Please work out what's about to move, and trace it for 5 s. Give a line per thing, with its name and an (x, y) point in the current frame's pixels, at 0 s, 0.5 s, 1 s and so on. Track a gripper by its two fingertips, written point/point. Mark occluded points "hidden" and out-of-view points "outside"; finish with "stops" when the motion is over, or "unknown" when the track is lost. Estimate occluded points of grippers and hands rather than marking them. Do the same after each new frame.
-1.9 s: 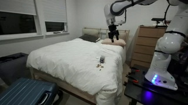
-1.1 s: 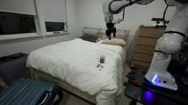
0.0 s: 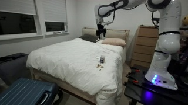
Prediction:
gripper: (104, 37)/(100, 39) (102, 43)/(98, 45) (100, 47)/(95, 49) (101, 51)/(97, 53) (103, 54)/(98, 57) (104, 57)/(99, 59) (104, 60)/(98, 62) (104, 64)/(98, 65) (104, 66)/(97, 67) (103, 67)/(96, 67) (102, 68)/(96, 69)

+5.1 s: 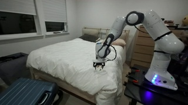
small brown pill: (100, 70) (100, 70) (100, 70) (99, 68) (99, 64) (100, 60) (104, 55) (109, 49) (110, 47) (110, 47) (108, 47)
gripper: (102, 69)/(96, 69) (101, 70)/(98, 71) (101, 70)/(98, 71) (99, 71)/(99, 71) (99, 69)/(98, 69) (99, 61)/(99, 61) (105, 53)/(104, 53) (109, 49)/(109, 49) (110, 48)/(110, 48) (110, 47)/(109, 47) (108, 47)/(108, 47)

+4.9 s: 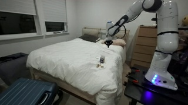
small brown pill: (108, 47) (106, 49) (104, 51) (103, 52) hidden hidden hidden hidden hidden hidden hidden
gripper: (108, 47)/(108, 47) (106, 49)/(105, 49) (104, 51)/(103, 51) (103, 54)/(102, 54) (103, 55)/(103, 55) (104, 55)/(102, 56) (105, 55)/(101, 55) (104, 52)/(98, 53) (103, 52)/(98, 53) (105, 53)/(100, 55) (107, 53)/(102, 55)

